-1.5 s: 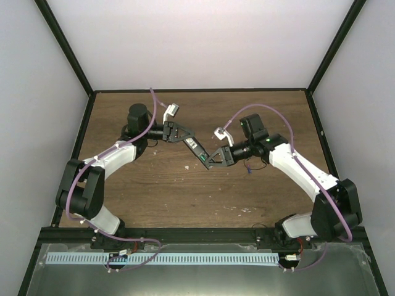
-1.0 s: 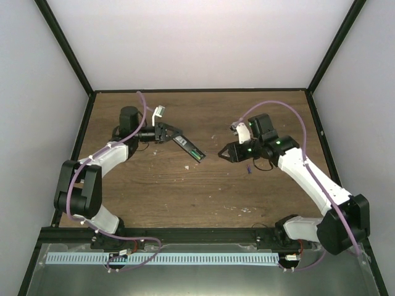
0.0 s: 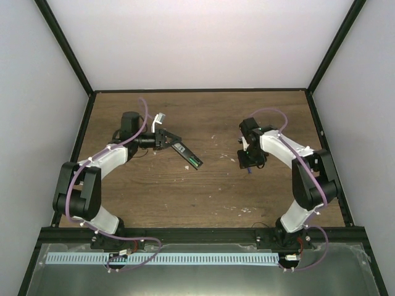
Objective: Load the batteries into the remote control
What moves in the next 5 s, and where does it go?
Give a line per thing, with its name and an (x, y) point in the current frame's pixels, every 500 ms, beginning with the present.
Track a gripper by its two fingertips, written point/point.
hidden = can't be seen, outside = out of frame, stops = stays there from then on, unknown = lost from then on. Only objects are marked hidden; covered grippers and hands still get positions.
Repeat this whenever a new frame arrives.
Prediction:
black remote control: (187, 155) (187, 153) (187, 151) (188, 149) (183, 146) (181, 146) (181, 146) (182, 147) (187, 159) (191, 162) (193, 163)
green battery: (194, 162) (194, 160) (194, 158) (194, 157) (190, 154) (188, 152) (188, 152) (188, 154) (193, 166) (198, 169) (200, 171)
purple-blue battery: (249, 170) (249, 170) (249, 170) (249, 170) (237, 166) (224, 163) hidden hidden hidden (206, 168) (205, 169)
robot's left gripper: (181, 140)/(181, 140) (181, 139)/(181, 139) (181, 136)/(182, 135) (181, 135)/(182, 134) (174, 131)/(175, 131) (174, 131)/(174, 131) (173, 131)/(174, 131) (173, 131)/(174, 131) (176, 142)/(177, 141) (187, 149)/(188, 148) (189, 148)/(189, 147)
robot's right gripper: (243, 166)/(251, 165) (246, 168)/(254, 166) (247, 170)/(253, 169) (247, 170)/(248, 170) (238, 167)/(239, 167) (220, 162)/(222, 161) (220, 164)/(223, 162) (222, 163)/(223, 163) (219, 165)/(220, 165) (208, 169)/(208, 169) (209, 171)/(209, 171)

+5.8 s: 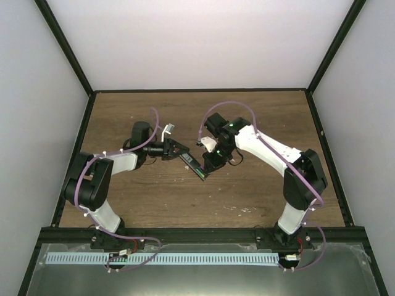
black remote control: (194, 165) (194, 164) (194, 164) (195, 164) (195, 164) (196, 159) (193, 150) stops
green battery: (200, 173) (201, 171) (201, 171) (201, 171) (202, 172) (202, 166) (200, 155) stops
purple-blue battery: (204, 170) (204, 170) (204, 170) (205, 170) (204, 170) (204, 165) (202, 154) stops
robot's left gripper: (189, 151)/(189, 150) (189, 149)/(190, 149) (189, 150)/(190, 149) (189, 149)/(190, 148) (190, 150)/(190, 149) (189, 142)/(189, 142) (183, 137)/(183, 136) stops
robot's right gripper: (207, 171)/(207, 171) (206, 172)/(207, 172) (206, 172)/(207, 171) (204, 168)/(206, 167) (200, 164)/(204, 162) (213, 148)/(222, 145) (211, 152)/(219, 150) (208, 149)/(213, 148) (207, 152)/(211, 152) stops

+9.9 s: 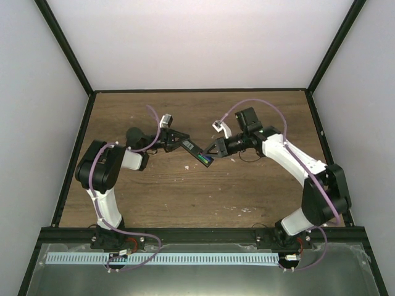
robot's right gripper: (205, 153)/(207, 152) (231, 127)/(246, 125) (222, 141)/(233, 137) (208, 161)/(216, 158) (206, 164)/(212, 162) (206, 165)/(211, 163) (207, 165)/(209, 163) (207, 162)/(213, 160) (245, 144)/(263, 144) (255, 154)/(275, 155) (255, 154)/(273, 154)

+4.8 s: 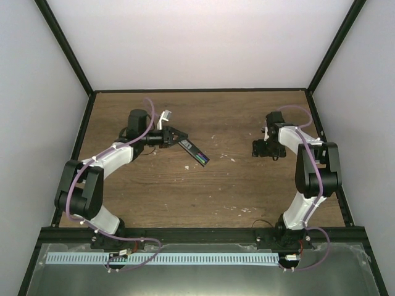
black remote control: (194, 152) (194, 149) (190, 150) (187, 157) (186, 166) (187, 170) stops
green battery: (201, 159) (201, 156) (198, 157) (195, 164) (194, 172) (196, 175) hidden hidden hidden hidden hidden
purple-blue battery: (202, 157) (202, 154) (199, 155) (196, 161) (196, 170) (197, 172) hidden hidden hidden hidden hidden
black battery cover: (262, 150) (262, 150) (261, 152) (245, 156) (220, 161) (206, 168) (200, 172) (198, 173) stops
robot's left gripper: (187, 137)/(188, 137) (187, 133)/(188, 133) (185, 132)/(186, 132) (179, 149)/(180, 148) (179, 156)/(179, 156) stops
robot's right gripper: (255, 154)/(275, 155) (258, 153)/(271, 154) (260, 154)/(268, 154) (241, 161)/(248, 160) (218, 168)/(223, 165) (205, 171)/(209, 166) (201, 176)/(204, 171) (200, 176)/(203, 170) (199, 177)/(202, 171) stops

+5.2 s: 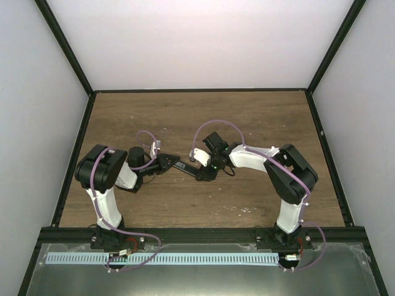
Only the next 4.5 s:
black remote control: (188, 170) (188, 170) (188, 170) (188, 170) (187, 169) (187, 169) (189, 169) (196, 171) (201, 175) (199, 175)
black battery cover: (197, 174) (197, 175) (197, 175) (197, 175) (196, 174) (196, 174) (197, 175) (203, 178) (207, 182) (205, 182)
robot's left gripper: (179, 159)/(180, 158) (179, 159)/(179, 158) (179, 159)/(179, 158) (179, 159)/(179, 159) (178, 159)/(179, 159) (177, 159)/(178, 158) (179, 159)/(180, 158) (189, 156)/(190, 155) (195, 158)/(195, 158) (194, 158)/(194, 158)
robot's right gripper: (197, 178)/(201, 169) (195, 176)/(199, 166) (196, 174)/(198, 168) (195, 174)/(197, 169) (194, 173)/(196, 169) (189, 170)/(191, 166) (185, 165)/(189, 158) (199, 160)/(205, 149) (201, 169)/(207, 159) (201, 177)/(204, 172)

